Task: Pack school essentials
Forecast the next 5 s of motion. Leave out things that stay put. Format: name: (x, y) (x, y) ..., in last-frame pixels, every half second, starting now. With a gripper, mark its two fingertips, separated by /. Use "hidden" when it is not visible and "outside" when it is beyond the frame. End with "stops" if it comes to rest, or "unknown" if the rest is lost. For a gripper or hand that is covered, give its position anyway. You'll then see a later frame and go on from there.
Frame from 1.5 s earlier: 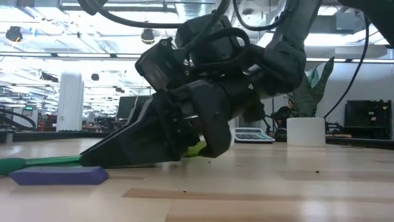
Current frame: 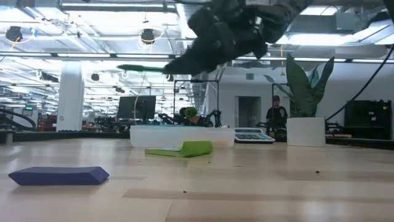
robot's right gripper: (165, 71)/(165, 72) (183, 110)/(183, 111) (182, 126)/(181, 127) (185, 113)/(183, 117) (221, 119)/(220, 121) (215, 131)/(214, 131) (203, 117)/(202, 118) (213, 131)/(213, 131) (214, 130)/(213, 130) (216, 132)/(216, 132) (206, 125)/(206, 124)

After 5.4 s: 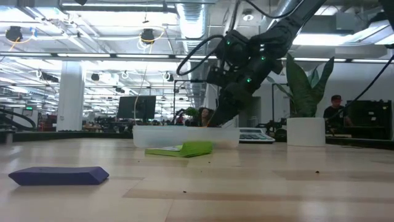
purple eraser: (59, 176) (59, 176) (59, 176) (59, 176) (59, 176) (59, 175) (70, 170) (110, 165) (145, 162) stops
lime green sticky note pad: (182, 149) (182, 149) (182, 149) (182, 149) (182, 149) (182, 149) (182, 149) (182, 149) (182, 149) (186, 149) (200, 149)
robot's right gripper: (208, 130)/(208, 129) (203, 123)/(202, 123) (200, 89)/(191, 99) (155, 3)/(147, 23) (53, 93)/(67, 102) (56, 220)/(70, 204) (87, 221)/(88, 219) (105, 146)/(105, 145) (141, 93)/(141, 93) (115, 95)/(106, 101) (129, 207)/(111, 208)

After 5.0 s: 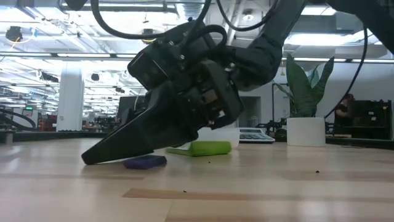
purple eraser: (145, 162) (178, 165) (185, 166) stops
robot's left gripper: outside outside outside outside outside outside outside (108, 0)/(108, 0) (108, 0)/(108, 0) (113, 3)/(112, 2) (113, 5)/outside
robot's right gripper: (129, 204)/(111, 206) (188, 119)/(162, 137) (244, 122)/(216, 139) (261, 143)/(237, 141) (229, 125)/(210, 127) (221, 111)/(203, 114) (219, 113)/(202, 115) (219, 113)/(202, 115) (216, 106)/(200, 110) (212, 95)/(184, 95) (195, 104)/(181, 102)

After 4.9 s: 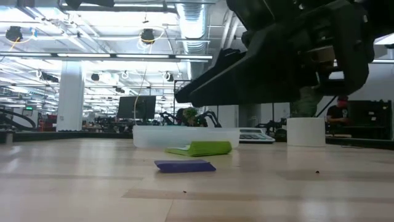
robot's right gripper: (194, 102)/(180, 100) (191, 95)/(178, 95) (188, 95)/(177, 96) (184, 183)/(172, 164) (183, 219)/(180, 210) (176, 196)/(174, 191) (158, 114)/(158, 113) (164, 95)/(165, 95) (142, 118)/(144, 119) (149, 96)/(151, 102) (271, 81)/(252, 102)

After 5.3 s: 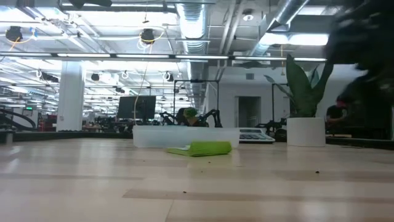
yellow Crayola crayon box: hidden hidden hidden hidden hidden hidden hidden (345, 92) (252, 63) (220, 91) (170, 73)
robot's left gripper: (111, 4)/outside (111, 4)/outside (111, 4)/outside (111, 4)/outside (111, 4)/outside (111, 4)/outside (111, 4)/outside (111, 4)/outside (109, 6)/(107, 2) (106, 12)/(104, 8) (106, 12)/(103, 8)
robot's right gripper: (391, 101)/(365, 123) outside outside outside outside outside outside (348, 44)/(348, 44) (254, 39)/(254, 39) (224, 72)/(224, 72) (184, 58)/(184, 58)

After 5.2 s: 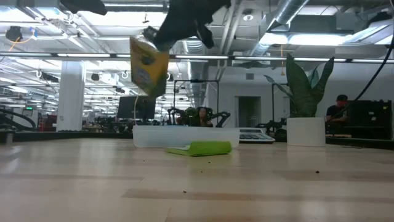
translucent plastic pencil box: (186, 137) (186, 137) (186, 137) (181, 137) stops
lime green sticky note pad: (200, 149) (200, 149) (200, 149) (200, 149) (200, 149) (199, 149) (199, 149) (199, 149) (199, 149) (200, 148) (190, 102)
yellow Crayola crayon box: (150, 67) (160, 79) (168, 96) (172, 112) (179, 128) (186, 136) stops
robot's right gripper: (157, 45)/(157, 46) (156, 53)/(156, 53) (182, 78)/(182, 78) (185, 94)/(185, 94) (205, 122)/(209, 126) (205, 94)/(214, 108) (238, 85)/(222, 89) (208, 132)/(198, 125) (219, 146)/(208, 137) (219, 157)/(217, 154) (182, 63)/(182, 63)

